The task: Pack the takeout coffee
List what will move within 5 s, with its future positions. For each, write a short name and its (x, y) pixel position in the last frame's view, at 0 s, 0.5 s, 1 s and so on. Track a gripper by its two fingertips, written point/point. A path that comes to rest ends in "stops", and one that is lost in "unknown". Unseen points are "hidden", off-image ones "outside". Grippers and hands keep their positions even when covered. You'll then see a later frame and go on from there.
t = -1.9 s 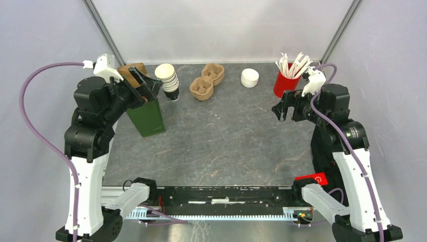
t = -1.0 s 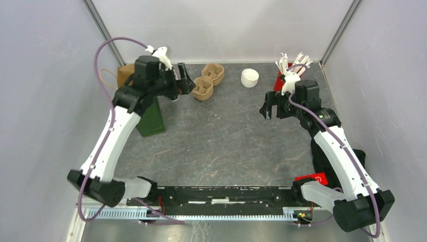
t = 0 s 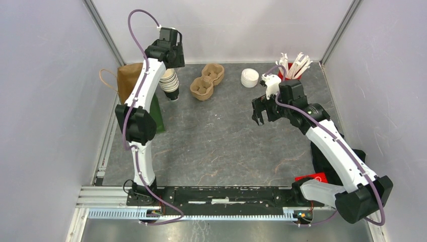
black paper coffee cup: (167, 78) (167, 78) (167, 78) (167, 78) (167, 78) (167, 78) (167, 78) (167, 78) (166, 75) (166, 71) (164, 53)
robot's left gripper: (169, 66)/(180, 65) (171, 71)/(177, 70) (173, 70)/(174, 70) (172, 71)/(174, 70) (173, 70)/(173, 70) (172, 70)/(173, 70) (171, 71)/(174, 70) (172, 70)/(173, 70) (171, 70)/(171, 70) (171, 66)/(171, 66) (165, 43)/(165, 43)

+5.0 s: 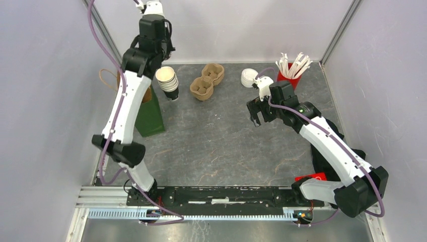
black paper coffee cup: (163, 51) hidden hidden hidden (236, 132) stops
robot's left gripper: (167, 42)/(167, 42) (237, 110)/(237, 110) (244, 130)/(244, 130) (243, 134)/(245, 136) (231, 111)/(244, 124) (195, 100)/(214, 109) (200, 100)/(218, 108) (196, 94)/(215, 101) stops
robot's right gripper: (252, 118)/(269, 108) (279, 102)/(302, 95) (283, 97)/(308, 92) (283, 97)/(307, 92) (280, 96)/(304, 91) (252, 84)/(270, 80) (239, 71)/(252, 72) (239, 72)/(247, 74) stops

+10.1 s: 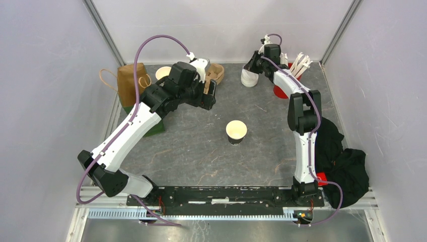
white plastic lid: (250, 73) (250, 74) (250, 75) (250, 75) (250, 75) (250, 75) (250, 75) (248, 74) (240, 69) (234, 61) (233, 61)
robot's left gripper: (197, 95)/(214, 101) (197, 95)/(215, 101) (197, 91)/(215, 97) (198, 91)/(216, 96) (198, 92)/(216, 97) (198, 92)/(216, 97) (197, 92)/(215, 97) (198, 92)/(216, 97) (204, 78)/(221, 78) (222, 71)/(230, 67) (222, 59)/(225, 55)
robot's right gripper: (246, 67)/(246, 67) (246, 68)/(246, 68) (247, 61)/(247, 61) (241, 69)/(248, 69) (242, 72)/(247, 71) (241, 73)/(244, 73) (243, 74)/(244, 73) (242, 70)/(242, 70) (241, 69)/(241, 69) (236, 58)/(236, 58) (238, 59)/(238, 59)

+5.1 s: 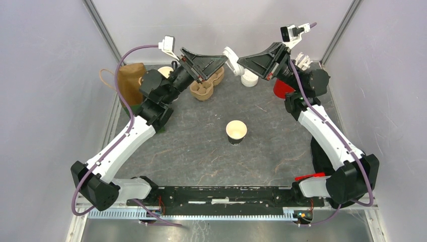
white plastic lid: (234, 61) (234, 61) (232, 62) (230, 67) (233, 90) (237, 118) (236, 128) stops
robot's left gripper: (223, 60)/(226, 56) (230, 61)/(231, 57) (230, 62)/(231, 58) (230, 64)/(232, 59) (224, 83)/(233, 77) (235, 120)/(250, 123) (230, 123)/(245, 129) (230, 123)/(244, 129) stops
robot's right gripper: (239, 59)/(239, 59) (238, 59)/(238, 59) (237, 60)/(237, 60) (235, 61)/(235, 61) (247, 66)/(253, 67) (269, 96)/(280, 95) (273, 96)/(286, 94) (273, 96)/(286, 94) (272, 96)/(286, 94) (272, 98)/(286, 95) (269, 99)/(283, 97)

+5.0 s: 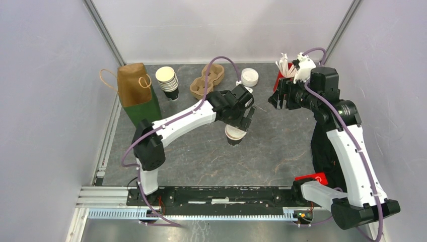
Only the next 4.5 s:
robot's left gripper: (227, 121)/(245, 128) (208, 119)/(225, 119) (218, 131)/(231, 127) (221, 135)/(233, 129) (225, 135)/(235, 129) (225, 134)/(233, 130) (226, 134)/(232, 130) (223, 134)/(232, 129) (225, 127)/(236, 123) (226, 126)/(237, 122)
robot's right gripper: (269, 99)/(283, 97) (252, 110)/(264, 109) (241, 121)/(247, 121) (239, 122)/(243, 122) (239, 121)/(242, 121) (242, 125)/(248, 125) (240, 129)/(245, 129) (240, 127)/(247, 128) (241, 133)/(249, 133) (239, 135)/(245, 136)

